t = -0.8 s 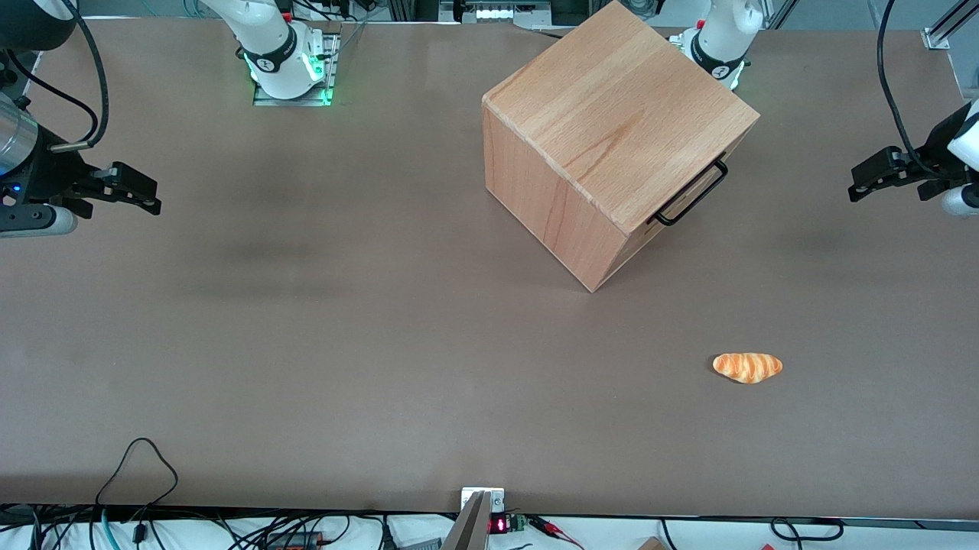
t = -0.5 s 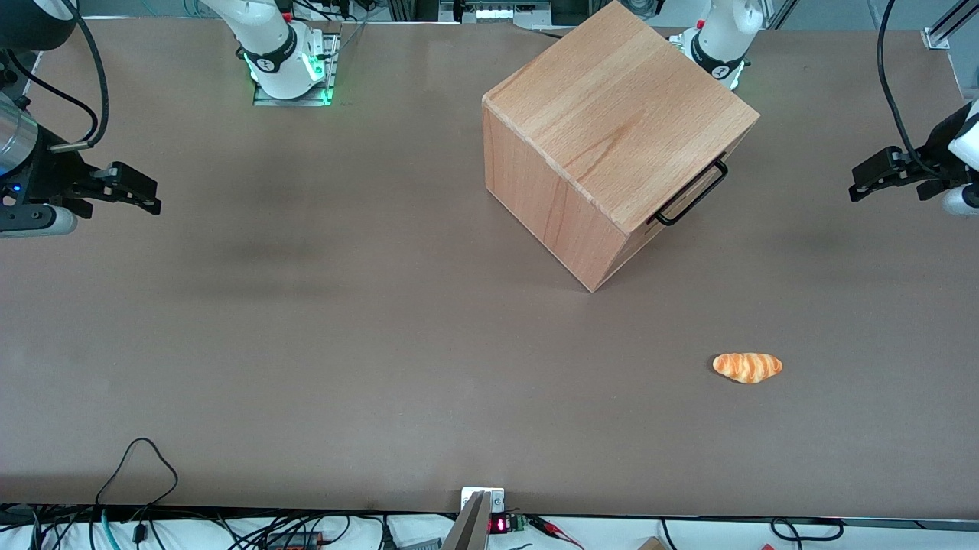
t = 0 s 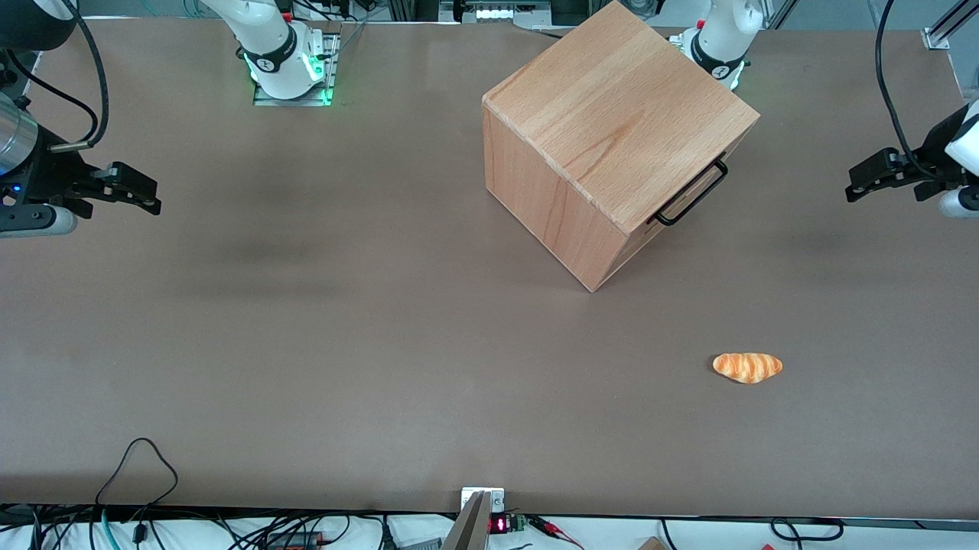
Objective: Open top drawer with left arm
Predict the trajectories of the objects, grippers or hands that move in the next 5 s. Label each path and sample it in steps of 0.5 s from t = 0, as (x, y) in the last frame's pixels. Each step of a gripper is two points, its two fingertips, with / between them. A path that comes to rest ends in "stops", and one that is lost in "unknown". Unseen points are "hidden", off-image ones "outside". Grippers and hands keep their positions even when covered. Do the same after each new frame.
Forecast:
wooden drawer with black handle: (630, 150) (630, 150) (630, 150) (630, 150) (630, 150) (630, 150) (630, 150) (632, 152) (644, 162) (691, 203) (711, 221)
gripper: (851, 195)/(915, 194) (810, 199)/(867, 209) (757, 192)/(803, 215) (732, 195)/(773, 224) (710, 193)/(748, 223) (698, 190)/(733, 220) (696, 195)/(731, 224) (692, 202)/(724, 234) (700, 216)/(730, 252) (752, 255)/(792, 287) (792, 285)/(840, 315)

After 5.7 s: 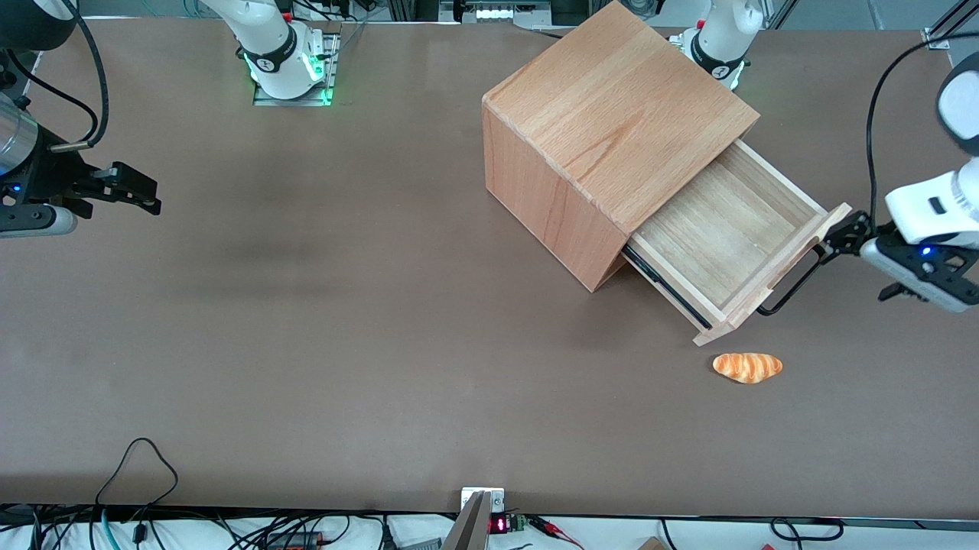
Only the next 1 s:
gripper: (826, 259)/(881, 291) (854, 196)/(916, 208) (857, 187)/(918, 190)

